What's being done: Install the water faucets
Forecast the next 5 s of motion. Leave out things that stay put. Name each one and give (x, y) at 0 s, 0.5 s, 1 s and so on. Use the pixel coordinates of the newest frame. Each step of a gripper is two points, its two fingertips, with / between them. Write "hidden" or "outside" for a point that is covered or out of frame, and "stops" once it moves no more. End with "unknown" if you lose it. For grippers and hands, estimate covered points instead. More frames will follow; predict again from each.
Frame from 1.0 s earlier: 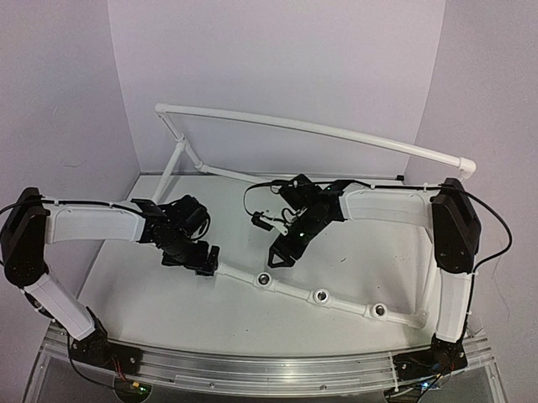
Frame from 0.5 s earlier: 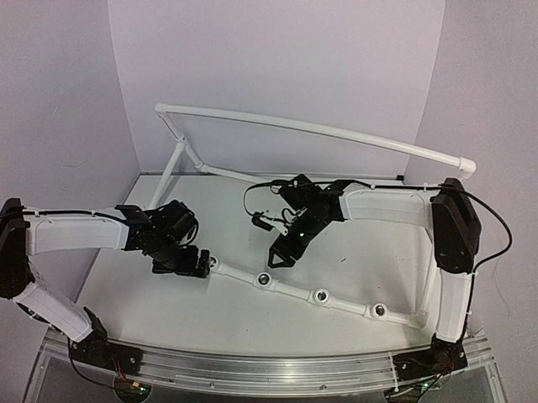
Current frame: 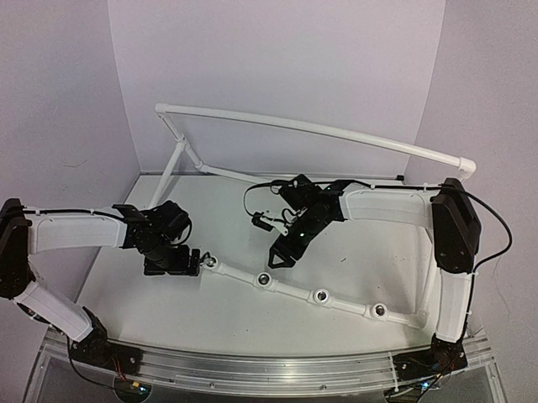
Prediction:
chrome water faucet: (203, 260) (204, 252) (210, 253) (211, 257) (207, 262) (202, 259) (206, 258) (213, 258) (214, 260) stops
robot's left gripper: (165, 271)/(198, 271) (159, 259)/(191, 257) (179, 239)/(210, 237) (197, 251)/(228, 255) (177, 268)/(209, 272) (159, 268)/(192, 268) (168, 251)/(200, 251) (190, 242)/(220, 245) (191, 249)/(221, 253) (183, 256)/(215, 256) (177, 257)/(207, 253)
robot's right gripper: (271, 265)/(283, 249) (272, 266)/(284, 249) (275, 264)/(287, 247) (275, 263)/(287, 247) (276, 264)/(288, 247) (276, 264)/(288, 248) (276, 264)/(289, 248) (279, 265)/(291, 249) (280, 265)/(292, 249) (280, 265)/(292, 249) (267, 247)/(279, 231)

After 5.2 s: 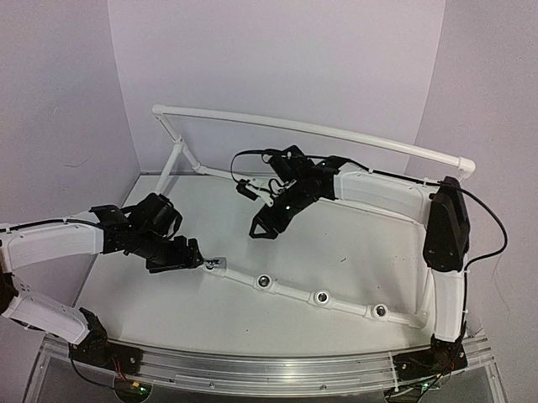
robot's left gripper: (175, 265)/(202, 261) (174, 280)/(197, 277) (182, 276)/(199, 273) (188, 268)/(203, 265) (171, 264)/(199, 258) (183, 267)/(213, 251) (199, 271)/(221, 252) (210, 273)/(226, 258) (215, 270)/(224, 261) (206, 276)/(229, 257) (198, 267)/(231, 253)
robot's right gripper: (252, 236)/(264, 221) (226, 252)/(236, 238) (225, 263)/(233, 250) (225, 269)/(233, 256) (246, 263)/(256, 245) (281, 281)/(292, 259) (294, 285)/(306, 264) (308, 292)/(318, 270) (311, 293)/(321, 271) (310, 293)/(321, 270) (304, 267)/(321, 240)

